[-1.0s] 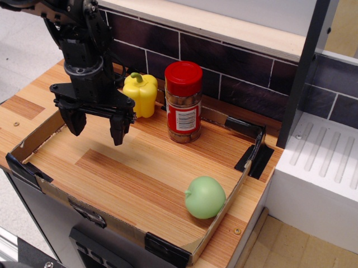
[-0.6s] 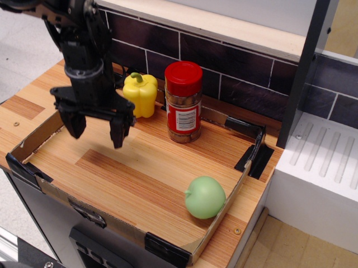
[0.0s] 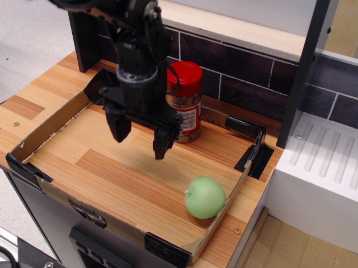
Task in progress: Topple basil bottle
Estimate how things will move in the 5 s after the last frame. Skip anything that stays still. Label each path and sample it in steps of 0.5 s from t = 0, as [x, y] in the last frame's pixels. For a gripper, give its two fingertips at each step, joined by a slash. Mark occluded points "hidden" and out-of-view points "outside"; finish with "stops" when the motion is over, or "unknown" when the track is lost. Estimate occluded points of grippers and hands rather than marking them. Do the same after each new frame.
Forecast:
red-capped basil bottle: [183, 102] [183, 102] [183, 102] [183, 102] [183, 102] [185, 103] [186, 112] [184, 118] [181, 121] [172, 133] [167, 138]
black robot gripper: [120, 141]/[159, 159] [135, 121]/[176, 139] [138, 104]/[181, 122] [151, 93]/[193, 111] [157, 85]/[199, 103] [162, 86]/[202, 103] [162, 94]/[200, 111] [156, 103]/[194, 120] [154, 113]/[186, 132] [136, 142]/[168, 163] [125, 157]/[158, 180]

